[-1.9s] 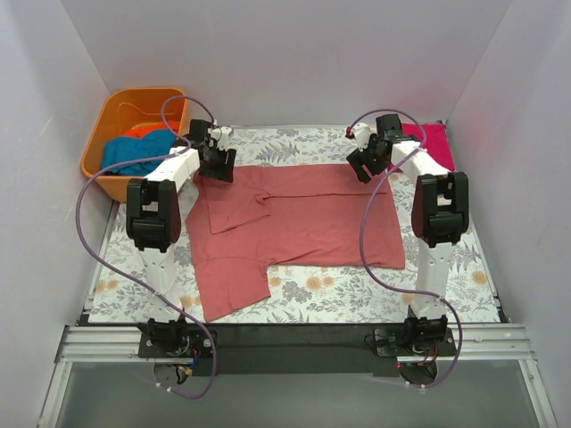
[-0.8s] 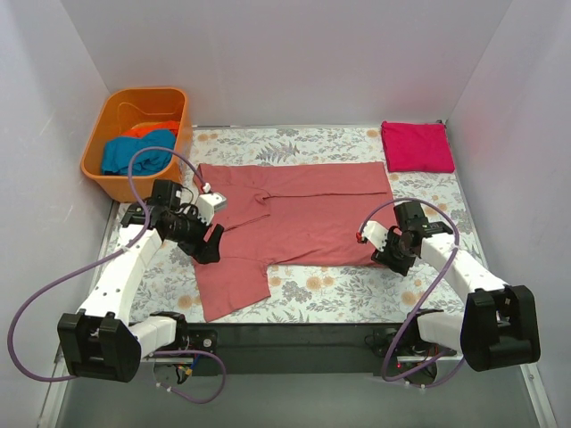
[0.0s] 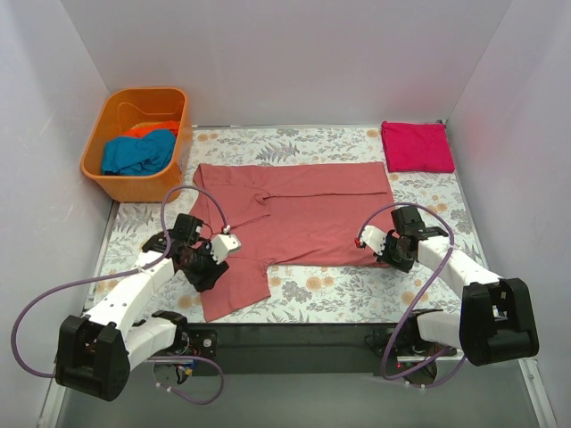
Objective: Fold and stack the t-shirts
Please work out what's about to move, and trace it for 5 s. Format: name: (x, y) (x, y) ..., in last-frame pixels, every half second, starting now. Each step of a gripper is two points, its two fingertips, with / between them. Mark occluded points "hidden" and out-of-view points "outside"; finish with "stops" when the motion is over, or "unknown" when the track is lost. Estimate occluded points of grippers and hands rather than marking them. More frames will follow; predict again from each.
dusty red t-shirt: (285, 225) (285, 225) (284, 227) (286, 223) (290, 212) (292, 207) stops
robot's left gripper: (205, 274)/(213, 286) (205, 271)/(211, 284) (203, 281)/(204, 283) (202, 259)/(203, 261) (201, 223)/(202, 225) (204, 203)/(205, 205) (206, 198)/(207, 200) (206, 194)/(208, 196) (206, 191)/(209, 195) (194, 194)/(206, 200) (185, 227)/(200, 231)
robot's right gripper: (397, 264)/(397, 264) (397, 264)/(397, 264) (399, 264)/(399, 264) (404, 253)/(404, 253) (402, 230)/(402, 230) (396, 209)/(396, 209) (392, 202)/(392, 202) (390, 199)/(390, 199) (392, 200)/(392, 198) (398, 202)/(403, 196) (393, 224)/(401, 221)

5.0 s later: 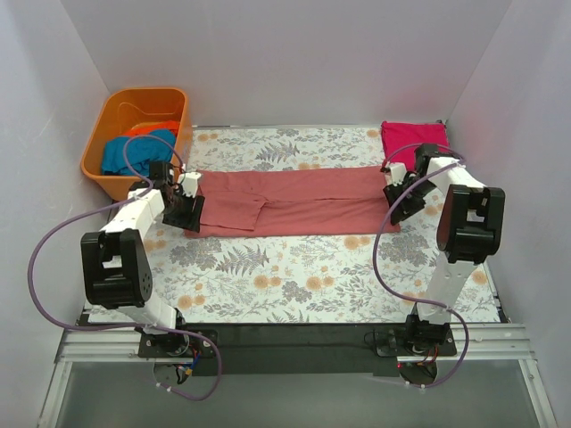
dusty red t-shirt: (292, 203) (293, 206) (297, 213) (298, 215) (299, 220) (300, 224) (301, 226) (302, 226) (299, 227) (293, 231) (292, 227)
robot's left gripper: (185, 227)/(199, 231) (190, 235)/(194, 236) (207, 212)/(219, 215) (227, 222)/(238, 224) (230, 193)/(240, 195) (240, 166)/(250, 169) (261, 193)/(270, 195) (270, 185)/(278, 187) (265, 180)/(274, 182) (269, 179)/(277, 181) (277, 170)/(293, 174)
robot's right gripper: (393, 224)/(401, 220) (398, 228)/(398, 228) (405, 235)/(412, 228) (384, 220)/(387, 217) (365, 257)/(367, 251) (350, 253)/(351, 248) (358, 263)/(359, 260) (356, 265)/(357, 262) (354, 268)/(355, 265) (334, 289)/(334, 286) (321, 293)/(322, 285)

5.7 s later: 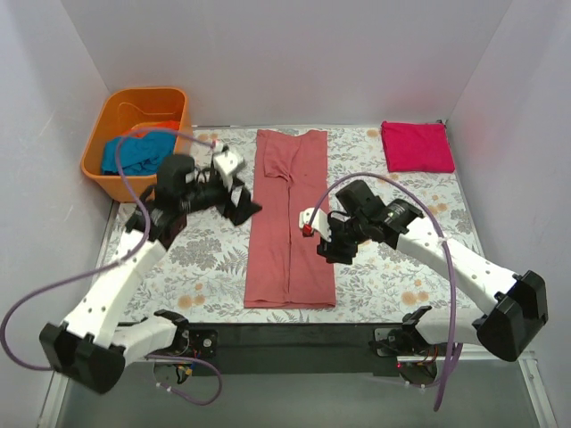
dusty red t-shirt: (290, 222) (290, 222) (290, 222) (290, 224) (290, 220) (290, 203) (291, 193) stops
robot's left gripper: (245, 183)/(263, 206) (242, 277)/(246, 301) (249, 285)/(248, 308) (254, 293)/(254, 296) (257, 290)/(257, 293) (254, 230)/(255, 232) (257, 191)/(257, 193) (255, 186)/(257, 192) (240, 167)/(247, 178) (257, 229)/(260, 244) (258, 232)/(259, 242)
robot's right gripper: (327, 261)/(327, 244) (327, 311)/(325, 296) (325, 310)/(323, 298) (322, 299)/(322, 299) (325, 293)/(325, 293) (329, 239)/(329, 239) (326, 194)/(326, 194) (323, 192)/(323, 191) (334, 173)/(336, 163) (323, 247)/(322, 237) (324, 244)/(324, 240)

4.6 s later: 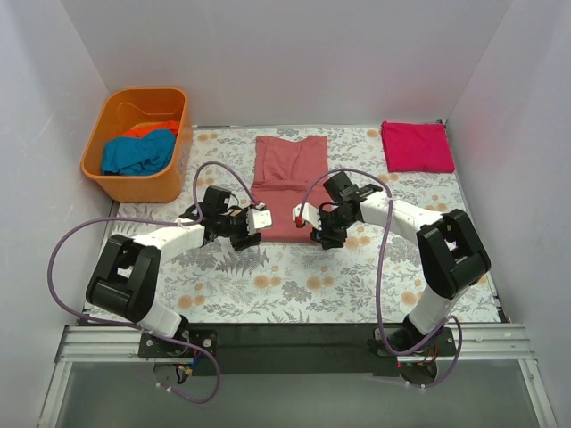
dusty red t-shirt: (291, 190) (291, 190) (290, 177) (290, 208) (289, 246) (287, 252) (288, 239) stops
robot's left gripper: (257, 228)/(260, 243) (258, 233)/(258, 241) (258, 188)/(258, 191) (260, 229)/(260, 232) (258, 246)/(258, 249) (248, 222)/(249, 224) (250, 208)/(251, 211) (238, 184)/(244, 189) (269, 258)/(276, 257) (260, 265)/(265, 257) (283, 231)/(293, 245)
robot's right gripper: (324, 248)/(323, 238) (324, 242)/(324, 240) (325, 200)/(325, 200) (335, 229)/(335, 229) (333, 247)/(333, 247) (325, 221)/(325, 221) (321, 207)/(321, 207) (326, 179)/(329, 170) (301, 257)/(305, 253) (311, 258)/(314, 261) (347, 231)/(354, 228)

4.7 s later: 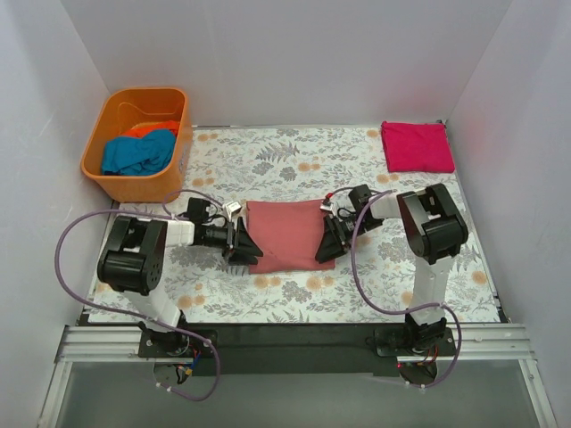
dusty red t-shirt: (288, 235) (288, 235) (288, 235) (288, 235) (292, 236) (303, 225) (318, 203) (337, 179) (363, 152) (375, 141) (380, 137)
robot's left gripper: (258, 261)/(263, 254) (305, 246)/(313, 264) (317, 258)/(320, 273) (324, 261)/(324, 264) (329, 253)/(330, 256) (333, 249)/(334, 252) (319, 227)/(328, 247) (278, 217)/(296, 239) (270, 234)/(289, 253) stops
robot's right gripper: (315, 258)/(319, 260) (352, 233)/(361, 233) (355, 237)/(367, 241) (345, 240)/(359, 250) (324, 229)/(334, 241) (321, 224)/(328, 232) (324, 207)/(324, 207) (352, 155)/(352, 155) (380, 122)/(380, 122) (387, 116)/(387, 116) (392, 111)/(392, 111)

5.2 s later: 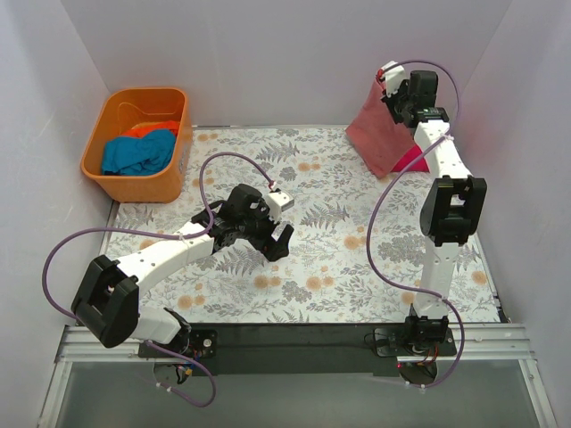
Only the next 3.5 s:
dusty red t-shirt: (385, 134) (395, 132) (404, 134) (411, 135) (415, 139) (420, 143) stops
robot's left gripper: (270, 233)/(289, 253) (270, 233)/(289, 253) (270, 232)/(289, 253) (272, 231)/(291, 251) (274, 231)/(294, 249) (258, 205)/(281, 213) (219, 192)/(246, 195) (207, 225)/(235, 231)
robot's right gripper: (394, 108)/(394, 108) (401, 101)/(401, 101) (418, 102)/(418, 102) (428, 110)/(428, 110) (430, 121)/(451, 106) (431, 110)/(460, 94) (397, 186)/(421, 171) (381, 235)/(404, 217)

